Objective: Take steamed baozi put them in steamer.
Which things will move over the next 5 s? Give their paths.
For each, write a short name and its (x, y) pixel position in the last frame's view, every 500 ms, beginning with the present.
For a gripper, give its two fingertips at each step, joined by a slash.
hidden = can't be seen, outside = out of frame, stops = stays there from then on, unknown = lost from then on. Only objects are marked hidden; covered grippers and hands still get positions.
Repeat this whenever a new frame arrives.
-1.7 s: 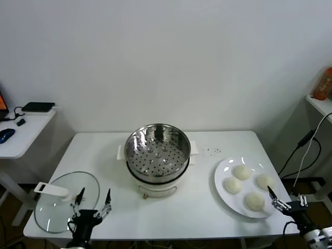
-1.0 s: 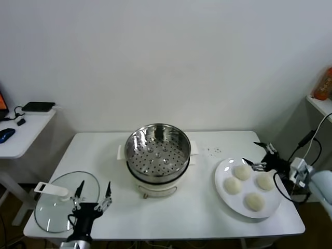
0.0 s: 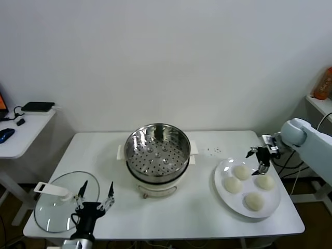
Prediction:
white baozi: (242, 172) (242, 172) (242, 172) (241, 172) (240, 168) (232, 153) (200, 133) (174, 124) (161, 132) (161, 139) (160, 141)
robot's left gripper: (87, 178)/(112, 179) (87, 178)/(112, 179) (87, 178)/(112, 179) (87, 179)/(112, 179) (88, 179)/(112, 180) (88, 179)/(113, 180) (87, 179)/(112, 180) (83, 180)/(108, 180) (81, 184)/(106, 184) stops
robot's right gripper: (246, 160)/(252, 177) (242, 162)/(249, 178) (239, 164)/(246, 180) (240, 167)/(246, 180) (239, 163)/(245, 176) (225, 137)/(234, 149) (188, 117)/(203, 124) (158, 126)/(174, 129) (153, 132)/(168, 134) (153, 139)/(168, 141) (150, 139)/(168, 141)

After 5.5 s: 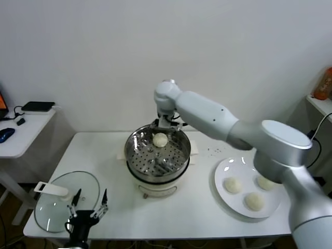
white baozi: (233, 185) (233, 185) (233, 185) (233, 185) (233, 185) (232, 185) (231, 179) (230, 171) (213, 143) (186, 126) (158, 136)
robot's left gripper: (81, 186)/(106, 186) (84, 183)/(109, 183) (88, 183)/(113, 183) (88, 185)/(113, 186) (87, 188)/(111, 188) (87, 188)/(111, 188) (86, 188)/(111, 189) (86, 188)/(111, 188) (88, 186)/(113, 187) (87, 182)/(112, 183) (85, 182)/(109, 183)
robot's right gripper: (158, 129)/(177, 133) (194, 118)/(211, 131) (239, 143)/(248, 161) (242, 170)/(247, 188) (234, 175)/(238, 193) (232, 176)/(237, 193) (232, 179)/(235, 192) (230, 165)/(233, 178) (215, 128)/(216, 141) (179, 120)/(181, 133) (153, 133)/(155, 145)

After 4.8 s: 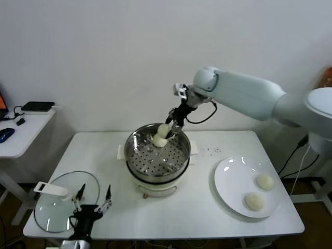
white baozi: (165, 131) (148, 143) (141, 151) (141, 155) stops
robot's left gripper: (85, 181)/(110, 182) (85, 182)/(110, 183) (84, 183)/(109, 184) (84, 183)/(109, 183) (86, 182)/(110, 182) (88, 181)/(112, 182) (89, 182)/(114, 183) (92, 183)/(117, 185) stops
robot's right gripper: (162, 128)/(163, 140) (145, 139)/(147, 151) (141, 145)/(143, 158) (141, 144)/(144, 160) (153, 132)/(158, 149) (201, 134)/(209, 151) (243, 166)/(253, 185) (257, 186)/(267, 205) (255, 189)/(264, 208) (250, 191)/(259, 210) (250, 194)/(258, 208)

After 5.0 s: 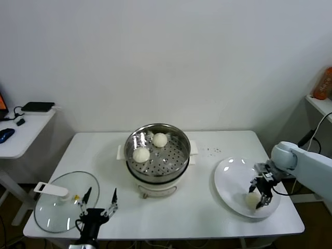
white baozi: (254, 201) (247, 186) (216, 167) (185, 147) (161, 148) (157, 159) (157, 167) stops
robot's left gripper: (91, 184)/(116, 185) (92, 184)/(116, 185) (91, 184)/(116, 185) (88, 184)/(113, 185) (86, 184)/(111, 185) (86, 183)/(111, 184) (87, 183)/(112, 183) (88, 183)/(113, 184) (89, 183)/(113, 184) (94, 181)/(118, 182) (99, 179)/(123, 180)
robot's right gripper: (250, 194)/(258, 208) (241, 178)/(249, 192) (210, 140)/(223, 152) (175, 133)/(190, 140) (154, 148)/(169, 151) (150, 160)/(166, 161) (150, 167)/(165, 167) (146, 168)/(167, 168) (148, 157)/(170, 158) (184, 134)/(202, 146) (233, 135)/(242, 153)

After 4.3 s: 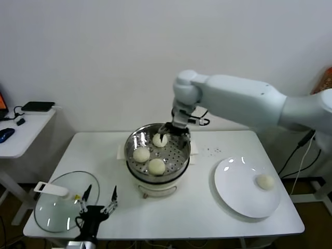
white baozi: (266, 182) (266, 182) (266, 182) (266, 182) (266, 182) (265, 182) (265, 181) (265, 180) (251, 165) (223, 140) (193, 128)
robot's left gripper: (91, 182)/(116, 183) (98, 179)/(122, 181) (100, 178)/(124, 179) (102, 180)/(126, 182) (103, 182)/(126, 185) (102, 183)/(126, 186) (102, 184)/(125, 186) (102, 184)/(125, 186) (103, 183)/(127, 185) (104, 182)/(128, 185) (102, 179)/(126, 182)
robot's right gripper: (165, 141)/(186, 148) (212, 131)/(224, 148) (254, 149)/(263, 167) (268, 166)/(278, 184) (269, 169)/(277, 187) (265, 171)/(271, 188) (263, 173)/(270, 190) (263, 175)/(268, 189) (255, 164)/(258, 177) (224, 132)/(226, 145) (184, 118)/(186, 131)

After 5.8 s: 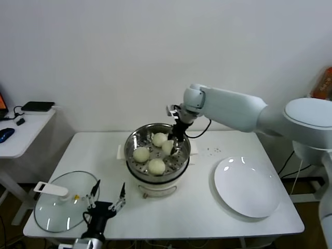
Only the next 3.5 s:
white baozi: (169, 147) (171, 149) (173, 151) stops
robot's left gripper: (100, 177)/(124, 180) (99, 176)/(123, 179) (99, 177)/(123, 179) (99, 176)/(123, 179) (99, 174)/(123, 177) (102, 169)/(127, 172) (102, 167)/(127, 170) (99, 169)/(123, 172)
robot's right gripper: (169, 141)/(172, 154) (172, 146)/(176, 158) (173, 146)/(177, 159) (171, 140)/(175, 156) (171, 128)/(174, 145) (185, 120)/(181, 139) (198, 124)/(184, 139) (220, 157)/(201, 165)

